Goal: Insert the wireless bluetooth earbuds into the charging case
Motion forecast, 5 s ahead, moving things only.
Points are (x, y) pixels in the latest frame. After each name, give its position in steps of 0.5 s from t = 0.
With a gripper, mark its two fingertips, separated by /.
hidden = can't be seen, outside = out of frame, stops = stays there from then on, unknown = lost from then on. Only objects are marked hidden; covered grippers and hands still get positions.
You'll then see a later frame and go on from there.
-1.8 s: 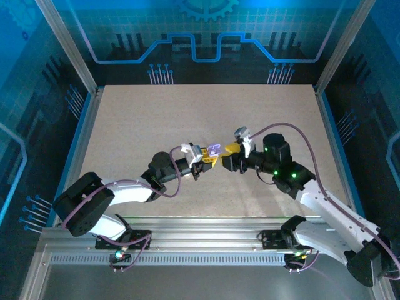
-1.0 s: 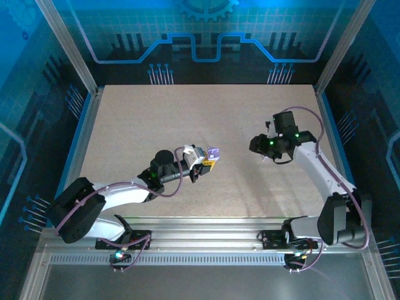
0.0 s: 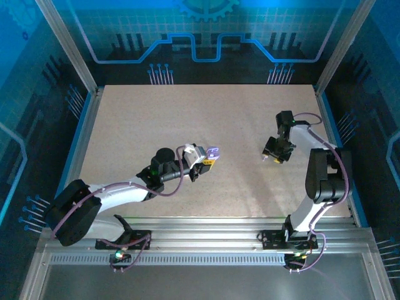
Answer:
purple charging case: (212, 152) (212, 152) (212, 152) (212, 152) (212, 152) (212, 152) (214, 153) (219, 152) (224, 152) (227, 149) (227, 148)
robot's left gripper: (212, 156)/(214, 160) (212, 156)/(214, 159) (211, 156)/(213, 159) (211, 156)/(213, 159) (211, 156)/(213, 159) (211, 156)/(213, 159) (213, 157)/(215, 160) (218, 157)/(220, 160) (224, 156)/(226, 159) (226, 153)/(228, 156) (227, 151)/(229, 154)
robot's right gripper: (266, 155)/(274, 160) (264, 153)/(269, 157) (263, 153)/(269, 156) (262, 156)/(268, 158) (264, 157)/(268, 159) (265, 157)/(267, 158) (264, 155)/(266, 156) (259, 157)/(262, 158) (251, 150)/(254, 150) (240, 145)/(242, 146) (231, 147)/(233, 147)

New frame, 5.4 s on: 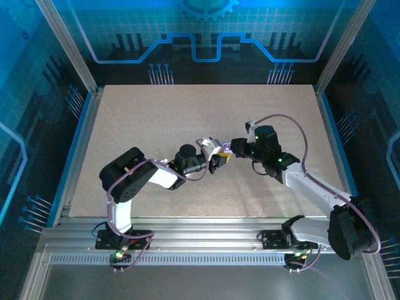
purple charging case: (227, 148) (227, 147) (227, 146) (226, 145) (226, 145) (226, 144) (226, 143) (227, 142) (227, 141) (226, 140) (224, 139)
robot's left gripper: (227, 151)/(229, 154) (228, 150)/(230, 153) (228, 149)/(230, 152) (228, 149)/(230, 152) (227, 149)/(229, 152) (228, 148)/(230, 151) (228, 147)/(230, 150) (228, 146)/(230, 149) (228, 144)/(230, 148) (227, 142)/(229, 145) (224, 140)/(225, 144)
robot's right gripper: (232, 143)/(234, 143) (232, 142)/(235, 142) (231, 142)/(234, 142) (230, 142)/(233, 143) (228, 142)/(232, 142) (227, 142)/(234, 142) (228, 141)/(237, 141) (231, 137)/(241, 137) (237, 135)/(246, 135) (241, 133)/(251, 132) (243, 139)/(260, 133)

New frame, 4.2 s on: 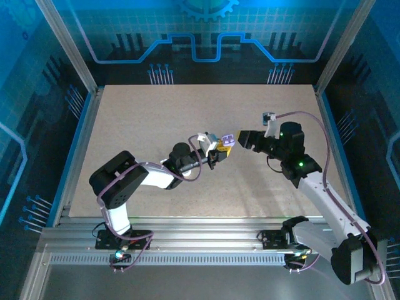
purple charging case: (227, 141) (225, 140) (223, 139) (223, 140) (223, 144) (223, 145) (224, 146) (224, 147) stops
purple earbud: (231, 141) (229, 140) (227, 139) (226, 141) (226, 146) (227, 147) (227, 148) (228, 149) (228, 149) (228, 150) hidden
robot's left gripper: (228, 144)/(230, 147) (225, 139)/(227, 143) (223, 141)/(225, 144) (222, 143)/(224, 147) (223, 147)/(224, 150) (223, 149)/(224, 153) stops
robot's right gripper: (238, 133)/(247, 133) (244, 134)/(254, 131) (242, 142)/(259, 134) (240, 150)/(256, 137) (239, 156)/(252, 139) (236, 160)/(245, 142) (234, 164)/(241, 145) (232, 166)/(235, 147) (229, 161)/(231, 142) (229, 156)/(229, 144) (230, 158)/(230, 145)

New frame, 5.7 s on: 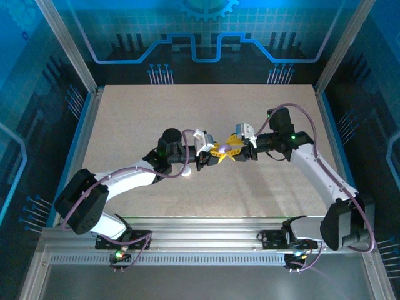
purple charging case: (224, 149) (229, 146) (235, 143) (249, 141) (257, 142) (262, 146) (265, 147) (267, 147) (267, 146) (267, 146) hidden
robot's left gripper: (224, 150)/(225, 154) (223, 146)/(225, 157) (211, 132)/(219, 149) (207, 132)/(218, 148) (209, 131)/(219, 146) (210, 131)/(220, 145) (213, 130)/(222, 143) (214, 128)/(224, 141) (211, 129)/(222, 141) (197, 129)/(210, 134) (183, 144)/(198, 142)
robot's right gripper: (227, 153)/(227, 144) (227, 151)/(227, 147) (237, 143)/(237, 140) (250, 141)/(252, 140) (257, 139)/(260, 138) (263, 143)/(265, 143) (264, 146)/(267, 145) (265, 146)/(272, 144) (264, 136)/(272, 134) (240, 140)/(250, 138) (221, 151)/(232, 147)

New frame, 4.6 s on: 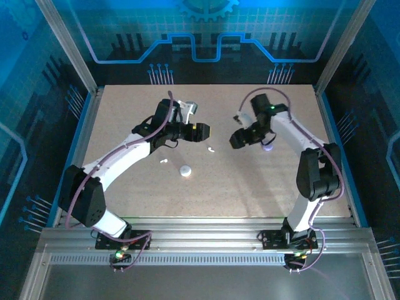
white charging case: (186, 171) (186, 171) (186, 171) (186, 171) (186, 171) (186, 171) (186, 171) (188, 168) (197, 155) (203, 152) (205, 150)
robot's left gripper: (195, 129)/(209, 131) (179, 147)/(194, 145) (177, 156)/(193, 158) (177, 164)/(192, 167) (177, 167)/(191, 169) (177, 168)/(191, 170) (178, 170)/(191, 172) (180, 170)/(190, 172) (195, 151)/(205, 148) (201, 151)/(208, 146) (201, 151)/(209, 145)
robot's right gripper: (232, 146)/(242, 143) (221, 150)/(233, 147) (224, 151)/(236, 148) (225, 151)/(236, 148) (226, 152)/(237, 149) (228, 151)/(239, 149) (229, 151)/(240, 149) (231, 149)/(242, 148) (235, 156)/(245, 155) (220, 165)/(229, 162) (210, 160)/(220, 157)

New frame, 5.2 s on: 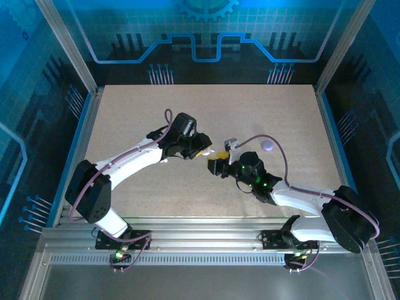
white charging case: (205, 150) (207, 149) (208, 148) (208, 148) (213, 148) (226, 148) (222, 150) (217, 151) stops
robot's left gripper: (202, 151)/(209, 145) (204, 150)/(211, 144) (204, 149)/(211, 143) (205, 149)/(212, 143) (201, 149)/(213, 140) (196, 138)/(208, 138) (200, 145)/(205, 158) (209, 149)/(210, 161) (210, 146)/(211, 160) (212, 147)/(213, 157) (213, 151)/(213, 155)
robot's right gripper: (208, 158)/(217, 154) (206, 156)/(213, 153) (205, 152)/(211, 149) (208, 150)/(211, 149) (211, 151)/(214, 149) (230, 153)/(232, 151) (229, 150)/(230, 147) (220, 155)/(220, 152) (218, 155)/(218, 152) stops

